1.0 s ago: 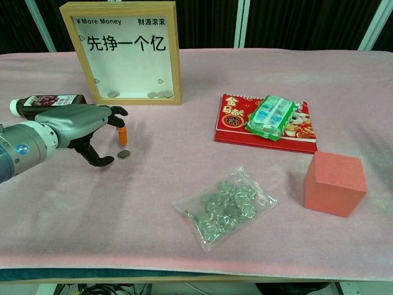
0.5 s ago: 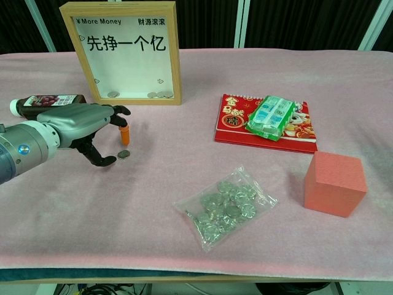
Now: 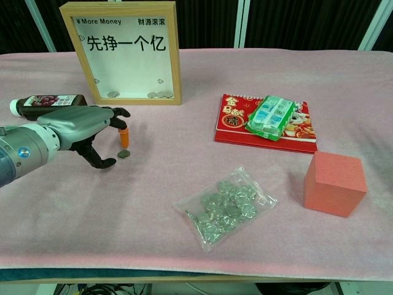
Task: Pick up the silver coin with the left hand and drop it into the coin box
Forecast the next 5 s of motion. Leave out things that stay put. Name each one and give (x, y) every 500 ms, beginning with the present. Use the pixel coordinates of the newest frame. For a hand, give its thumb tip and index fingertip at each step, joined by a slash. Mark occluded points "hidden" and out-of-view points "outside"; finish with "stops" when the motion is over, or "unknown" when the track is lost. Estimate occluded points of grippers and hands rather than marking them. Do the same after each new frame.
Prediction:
left robot hand: (115, 161)/(125, 147) (117, 164)/(127, 151) (116, 164)/(125, 151) (116, 164)/(125, 151) (117, 162)/(125, 153) (117, 160)/(124, 154) (118, 158)/(124, 153) (118, 157)/(124, 152) (120, 155)/(126, 150) (124, 151)/(131, 146) (126, 150)/(131, 146)

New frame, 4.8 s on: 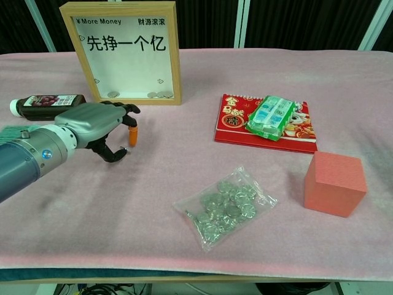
silver coin: (125, 150) (125, 149) (124, 150) (123, 150) (123, 138) (91, 77) hidden hidden (112, 1) (113, 1) (122, 54)
left robot hand: (125, 151)/(133, 146) (126, 149)/(129, 147) (123, 150)/(126, 148) (122, 149)/(124, 148) (121, 136)/(123, 136) (87, 75)/(90, 73) outside outside outside outside (112, 4)/(117, 2)

